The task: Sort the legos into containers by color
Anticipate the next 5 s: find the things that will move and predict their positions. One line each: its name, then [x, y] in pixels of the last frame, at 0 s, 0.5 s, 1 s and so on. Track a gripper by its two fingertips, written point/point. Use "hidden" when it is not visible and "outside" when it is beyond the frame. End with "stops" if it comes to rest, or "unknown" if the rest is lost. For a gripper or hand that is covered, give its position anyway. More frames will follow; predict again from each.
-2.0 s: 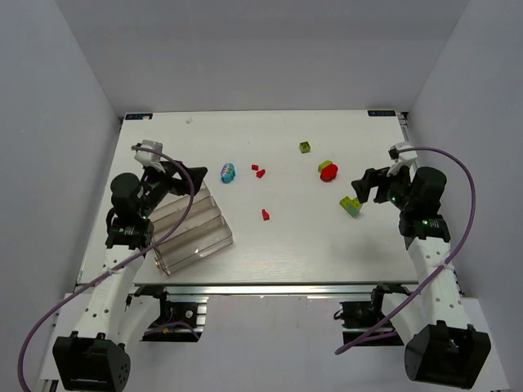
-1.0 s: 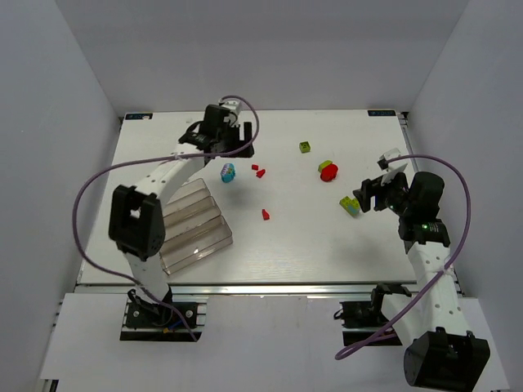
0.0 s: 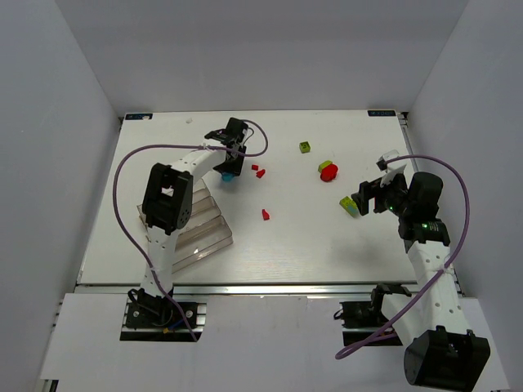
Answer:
rounded blue lego: [228, 172] [224, 170] [204, 168] [179, 188] hidden hidden [181, 203] [181, 203] hidden hidden hidden
robot's left gripper: [221, 171]/[233, 174] [221, 173]/[232, 176] [194, 162]/[208, 160] [172, 197]/[180, 187] [173, 205]/[175, 192] [174, 208]/[173, 194] [174, 189]/[174, 187] [232, 178]/[244, 175] [250, 200]/[265, 198] [255, 214]/[273, 211] [263, 215]/[267, 214]
robot's right gripper: [353, 194]/[375, 184] [353, 194]/[376, 183] [354, 193]/[377, 183] [354, 193]/[377, 183] [355, 193]/[378, 182] [355, 193]/[378, 183] [354, 194]/[373, 183] [323, 214]/[331, 199] [334, 185]/[347, 181] [345, 177]/[360, 175] [349, 176]/[364, 174]

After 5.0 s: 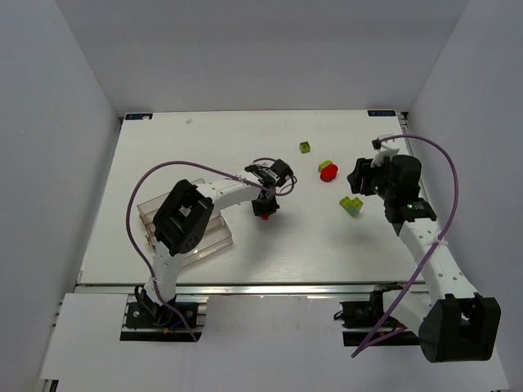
small red sloped lego: [266, 215] [255, 207] hidden [206, 217] stops
large rounded red lego: [328, 172] [328, 172] [328, 172] [328, 172] [328, 172] [328, 172] [328, 172] [328, 172] [328, 173] [328, 174] [322, 190]
lime green lego: [324, 166] [324, 166] [324, 166] [324, 166] [324, 166] [324, 166] [324, 166] [324, 166] [324, 166] [324, 168] [315, 186]
robot's left gripper: [262, 215]/[267, 214] [253, 204]/[257, 204] [214, 199]/[219, 200] [192, 204]/[213, 207] [227, 187]/[227, 187] [244, 188]/[258, 193] [236, 179]/[253, 186] [235, 179]/[253, 187] [235, 180]/[253, 187] [236, 180]/[253, 187] [250, 189]/[266, 195]
robot's right gripper: [349, 176]/[364, 174] [351, 176]/[365, 174] [352, 175]/[367, 173] [343, 179]/[366, 173] [341, 186]/[344, 184] [325, 171]/[345, 161] [324, 171]/[342, 162] [321, 179]/[339, 170] [319, 180]/[335, 171] [321, 179]/[335, 171] [318, 197]/[323, 179]

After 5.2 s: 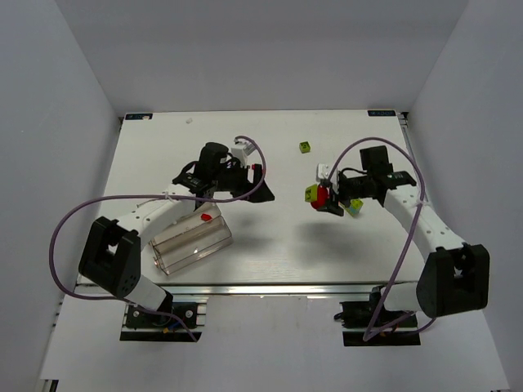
large rounded red lego: [320, 197] [310, 211] [304, 208] [303, 207] [302, 206] [301, 206] [301, 205] [308, 199] stops
lime green lego: [311, 194] [301, 206] [297, 203] [296, 201] [296, 200] [295, 199] [290, 197] [271, 190] [234, 193] hidden [207, 234]
robot's left gripper: [259, 192]/[274, 197] [277, 195]/[291, 199] [283, 203]/[297, 206] [286, 204]/[298, 204] [293, 206]/[298, 206] [292, 206]/[297, 206] [288, 203]/[294, 204] [273, 197]/[279, 197] [224, 199]/[233, 199] [200, 229]/[210, 230] [198, 232]/[212, 235]
robot's right gripper: [317, 208]/[318, 187] [308, 219]/[307, 198] [302, 215]/[304, 194] [301, 215]/[303, 194] [300, 215]/[302, 193] [300, 214]/[302, 193] [298, 212]/[301, 190] [306, 207]/[311, 186] stops

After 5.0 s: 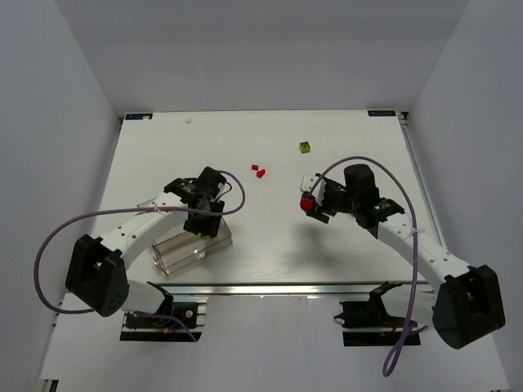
large rounded red lego: [307, 203] [282, 203] [222, 208] [204, 212] [198, 216] [192, 220] [190, 221] [190, 221] [190, 221] [190, 221] hidden
robot's left gripper: [198, 232]/[212, 236] [198, 219]/[202, 219] [177, 181]/[185, 180] [170, 188]/[180, 186] [167, 189]/[178, 188] [170, 190]/[178, 189] [214, 192]/[216, 192] [245, 187]/[264, 183] [252, 177]/[265, 177] stops
robot's right gripper: [305, 210]/[310, 189] [287, 216]/[289, 195] [219, 218]/[219, 200] [202, 213]/[205, 195] [199, 222]/[202, 205] [199, 222]/[202, 201] [238, 166]/[238, 166] [315, 153]/[320, 152] [346, 152]/[346, 152] stops

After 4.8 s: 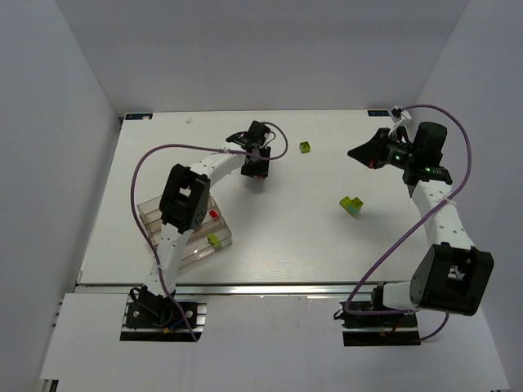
small red sloped lego: [261, 173] [261, 173] hidden hidden hidden [210, 222] stops
robot's left gripper: [253, 176]/[264, 177] [257, 174]/[264, 176] [258, 174]/[263, 175] [235, 178]/[240, 179] [202, 213]/[207, 213] [197, 209]/[207, 210] [249, 160]/[267, 160] [249, 175]/[265, 165] [253, 173]/[263, 161] [253, 171]/[259, 162] [255, 169]/[258, 165]
robot's right gripper: [349, 151]/[349, 151] [349, 151]/[349, 151] [348, 152]/[349, 152] [348, 153]/[349, 153] [348, 154]/[348, 154] [346, 156]/[347, 155] [340, 159]/[348, 156] stops

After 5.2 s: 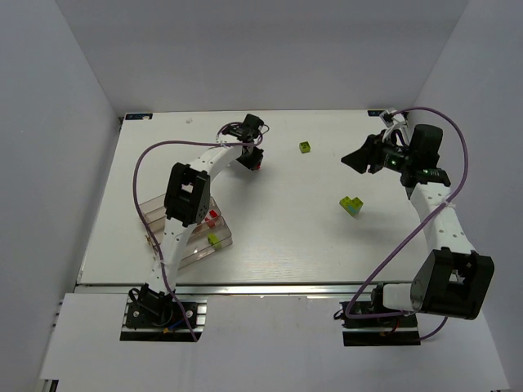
tiny red square lego: [257, 167] [252, 171] hidden hidden hidden [199, 231] stops
green and blue lego stack: [351, 206] [351, 206] [351, 206] [351, 206] [351, 206] [351, 206] [351, 206] [351, 206] [350, 205] [339, 198] [315, 183]
robot's left gripper: [256, 168]/[258, 166] [251, 172]/[253, 170] [212, 187]/[215, 186] [192, 213]/[194, 213] [182, 216]/[203, 211] [229, 200]/[248, 201] [233, 192]/[249, 201] [232, 192]/[249, 201] [232, 192]/[249, 200] [234, 192]/[250, 200] [268, 188]/[275, 184]
robot's right gripper: [342, 158]/[351, 154] [343, 157]/[351, 153] [343, 156]/[351, 153] [343, 157]/[351, 153] [339, 160]/[352, 154] [347, 176]/[367, 165] [348, 199]/[365, 189] [346, 208]/[361, 198] [349, 211]/[360, 202] [346, 209]/[353, 204] [312, 195]/[312, 188]

